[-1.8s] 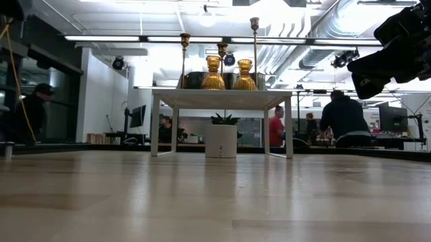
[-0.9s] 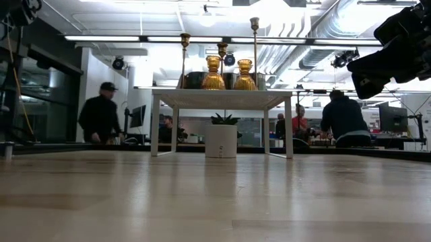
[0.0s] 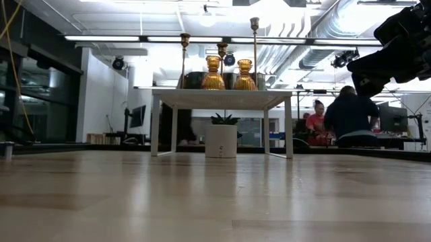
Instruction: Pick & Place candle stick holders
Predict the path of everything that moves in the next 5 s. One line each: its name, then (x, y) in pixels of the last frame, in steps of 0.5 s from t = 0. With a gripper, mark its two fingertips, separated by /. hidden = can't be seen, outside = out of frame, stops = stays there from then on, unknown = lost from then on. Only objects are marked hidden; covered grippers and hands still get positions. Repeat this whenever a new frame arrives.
amber ribbed glass candle holder: hidden hidden hidden hidden hidden hidden hidden (5, 89) (87, 55) (143, 45) (162, 52)
robot's left gripper: outside outside outside outside outside outside outside outside (107, 42)/(109, 33) (152, 30)/(161, 26) (165, 45)/(174, 44)

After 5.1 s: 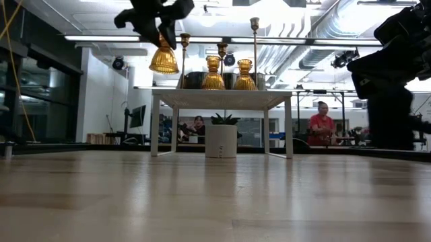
amber ribbed glass candle holder: (164, 54) (178, 66) (182, 73) stops
robot's left gripper: (165, 48)/(174, 47) (177, 61)/(187, 60) (180, 70)/(190, 69) (179, 70)/(189, 70) (179, 70)/(189, 70) (179, 73)/(189, 73) (175, 71)/(192, 71) (175, 64)/(194, 65) (178, 46)/(196, 47) (202, 51)/(212, 48) (213, 72)/(214, 72)

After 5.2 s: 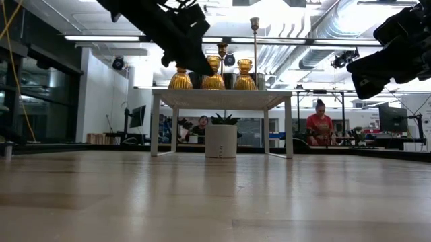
robot's left gripper: (213, 73)/(213, 73) (216, 77)/(216, 77) (213, 79)/(213, 79) (211, 81)/(211, 81) (215, 71)/(215, 71) (203, 42)/(203, 42) (158, 36)/(158, 36) (120, 40)/(120, 40) (106, 36)/(106, 36) (101, 33)/(101, 33) (96, 33)/(96, 33)

